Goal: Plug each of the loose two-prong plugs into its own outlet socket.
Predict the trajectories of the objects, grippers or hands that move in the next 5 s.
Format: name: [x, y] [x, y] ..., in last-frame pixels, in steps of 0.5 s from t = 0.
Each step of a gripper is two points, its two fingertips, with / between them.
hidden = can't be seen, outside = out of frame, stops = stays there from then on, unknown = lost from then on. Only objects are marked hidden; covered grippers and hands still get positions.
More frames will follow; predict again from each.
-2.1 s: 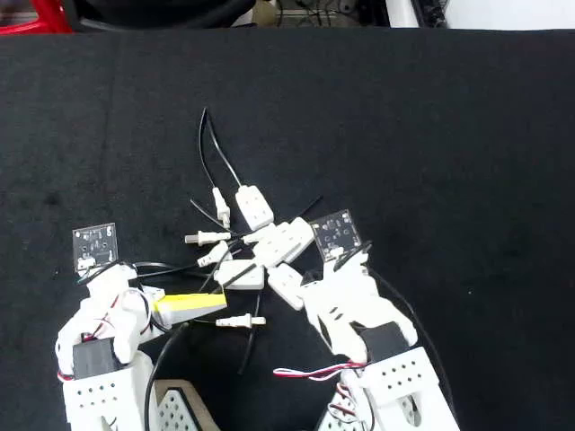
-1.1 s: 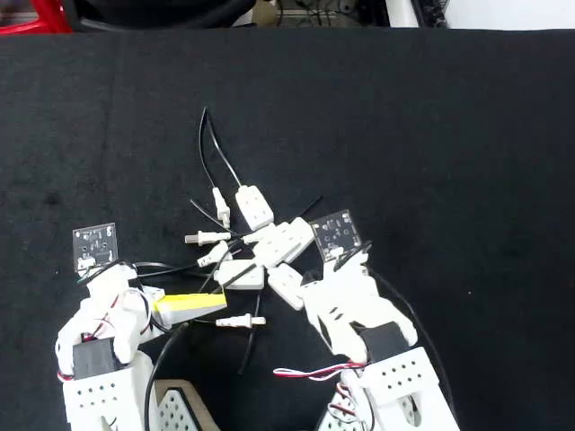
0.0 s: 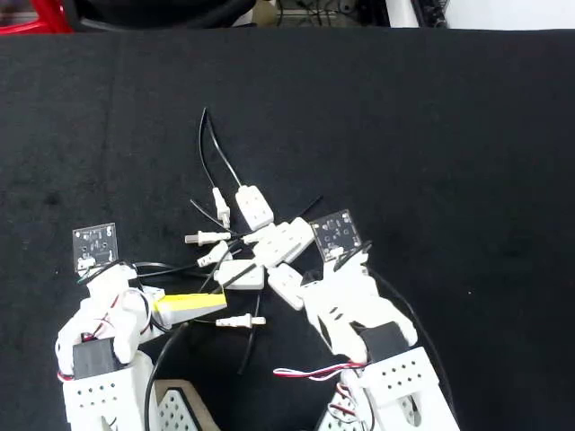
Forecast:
left gripper: [226, 300]/[142, 280] [226, 300]/[142, 280] [226, 300]/[142, 280] [227, 302]/[143, 280] [217, 295]/[144, 278] [174, 256]/[145, 271] [182, 255]/[152, 263] [193, 234]/[160, 239] [209, 219]/[185, 223] [219, 222]/[198, 224] [223, 233]/[204, 231]

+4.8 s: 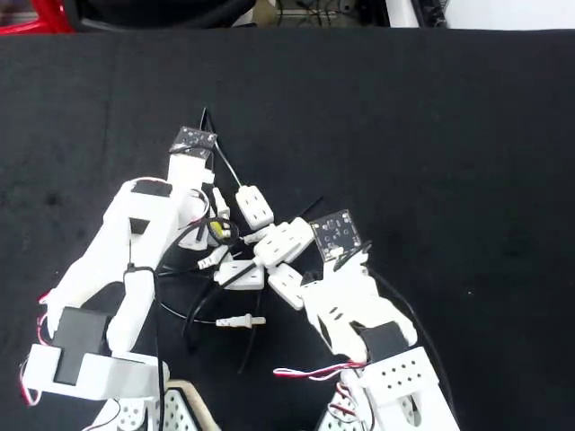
white outlet socket with black cord: [253, 206] [253, 206] [253, 206] [253, 206] [253, 206] [253, 206] [253, 206] [253, 206] [253, 206] [250, 204] [212, 203]
left gripper: [222, 229]/[202, 228] [225, 238]/[206, 235] [224, 238]/[206, 236] [221, 242]/[207, 241] [218, 249]/[204, 248] [210, 257]/[188, 255] [218, 244]/[192, 241] [261, 212]/[236, 213] [276, 183]/[241, 196] [261, 175]/[238, 188] [220, 175]/[200, 187]
right gripper: [313, 286]/[323, 279] [313, 286]/[323, 279] [313, 286]/[323, 279] [313, 286]/[323, 279] [313, 286]/[323, 279] [313, 286]/[323, 279] [313, 286]/[324, 280] [332, 291]/[342, 283] [356, 290]/[365, 282] stops

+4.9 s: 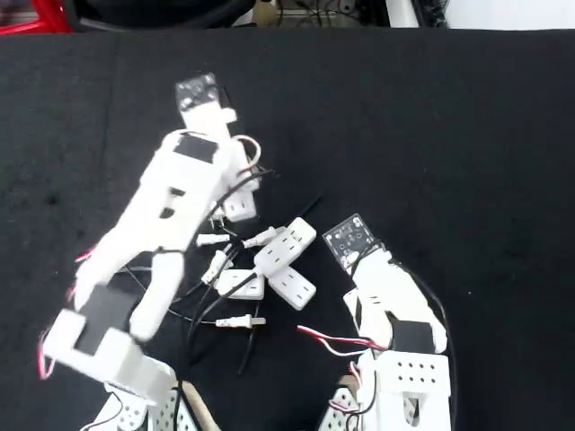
white outlet socket with black cord: [237, 198] [111, 224] [72, 279] [76, 287] [81, 296] [87, 308] [88, 311] [88, 311] [88, 311] [97, 315] [121, 283]
white outlet socket with black cord: [240, 284] [240, 284] [240, 284] hidden hidden [232, 251] hidden [229, 242] [218, 220] [212, 209] [212, 209]
white outlet socket with black cord: [275, 256] [275, 256] [275, 256] [275, 255] [276, 245] hidden [276, 228] [276, 224] hidden [265, 207] [265, 207]
white two-prong plug with black cord: [213, 208] [213, 208] [213, 208] [213, 208] [213, 208] [225, 199] [225, 199] hidden [220, 164] stops
white two-prong plug with black cord: [208, 239] [208, 239] [208, 239] [208, 239] [206, 235] [202, 226] [202, 224] [201, 221] [197, 195] [195, 183] [195, 183]
white two-prong plug with black cord: [217, 265] [217, 265] [217, 265] hidden hidden [209, 243] hidden [208, 239] [192, 226] [184, 219] [184, 219]
white two-prong plug with black cord: [263, 237] [263, 237] hidden hidden [263, 237] hidden [257, 225] [258, 220] hidden [250, 182] [250, 182]
white two-prong plug with black cord: [239, 321] [239, 321] [239, 321] hidden hidden [243, 302] hidden [235, 272] [234, 234] [233, 215] [233, 215]
left gripper: [245, 171]/[226, 182] [117, 191]/[97, 208] [70, 242]/[53, 265] [79, 250]/[59, 269] [88, 259]/[66, 274] [99, 275]/[74, 285] [102, 279]/[75, 288] [102, 279]/[75, 288] [102, 279]/[75, 288] [104, 279]/[79, 295] [127, 258]/[101, 276]
right gripper: [356, 290]/[365, 282] [350, 277]/[360, 268] [263, 295]/[271, 283] [250, 306]/[257, 295] [241, 294]/[249, 283] [243, 251]/[253, 242] [243, 289]/[251, 278] [240, 278]/[249, 268] [241, 236]/[251, 227] [256, 222]/[267, 214] [281, 228]/[292, 220]

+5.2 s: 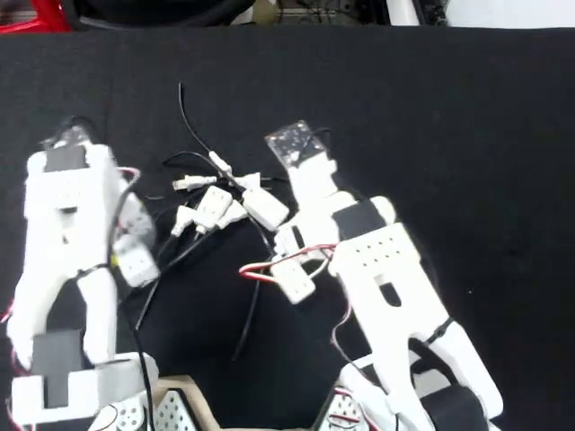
white outlet socket with black cord: [134, 260] [191, 286] [196, 295] [197, 297] hidden hidden hidden hidden [207, 292] hidden [218, 287]
left gripper: [141, 244]/[114, 261] [201, 270]/[172, 282] [246, 265]/[168, 301] [203, 263]/[153, 279] [188, 282]/[156, 262] [185, 305]/[163, 249] [178, 316]/[156, 242] [178, 316]/[159, 249] [203, 326]/[185, 261] [217, 332]/[193, 265] [204, 326]/[193, 257]
right gripper: [291, 230]/[302, 222] [290, 233]/[301, 224] [290, 233]/[301, 224] [314, 230]/[325, 222] [340, 219]/[351, 212] [365, 208]/[375, 200] [375, 203]/[385, 196] stops

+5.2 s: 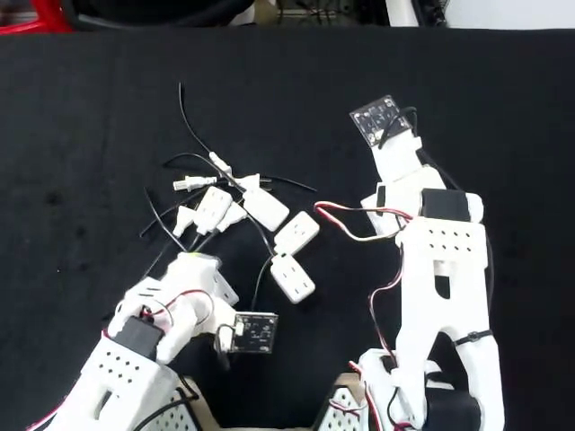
white outlet socket with black cord: [218, 287] [222, 285] [224, 281] [224, 281] [224, 281] hidden hidden hidden hidden hidden [231, 279]
left gripper: [199, 323]/[193, 254] [199, 329]/[185, 266] [200, 332]/[177, 269] [197, 328]/[184, 258] [200, 324]/[195, 250] [206, 320]/[197, 251] [211, 316]/[197, 256] [218, 310]/[198, 260] [225, 301]/[202, 264] [232, 293]/[205, 268] [232, 300]/[204, 279]

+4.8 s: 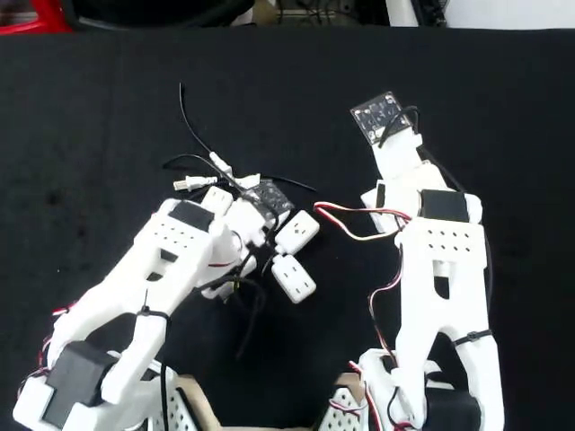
white outlet socket with black cord: [232, 273] [229, 289] stops
white two-prong plug with black cord: [220, 164] [220, 164] [220, 164] [220, 164] [220, 160] [220, 160] [220, 160] [220, 160] [219, 158] [216, 148] [223, 133]
white two-prong plug with black cord: [195, 183] [195, 183] [195, 183] [195, 183] [195, 179] [195, 179] [195, 179] [195, 179] [193, 176] [188, 162] [202, 140]
white two-prong plug with black cord: [250, 182] [250, 182] [250, 182] hidden hidden hidden hidden [250, 178] [250, 175] [245, 159] [254, 144]
left gripper: [236, 287]/[208, 270] [225, 319]/[198, 291] [187, 300]/[155, 281] [144, 293]/[125, 289] [148, 299]/[128, 293] [149, 299]/[128, 293] [149, 302]/[130, 294] stops
right gripper: [375, 198]/[385, 190] [367, 200]/[378, 193] [345, 207]/[356, 198] [252, 208]/[264, 197] [221, 188]/[243, 179] [236, 191]/[252, 174] [240, 187]/[252, 167] [242, 183]/[252, 165] [242, 179]/[250, 168] [242, 163]/[250, 152] [252, 148]/[261, 137]

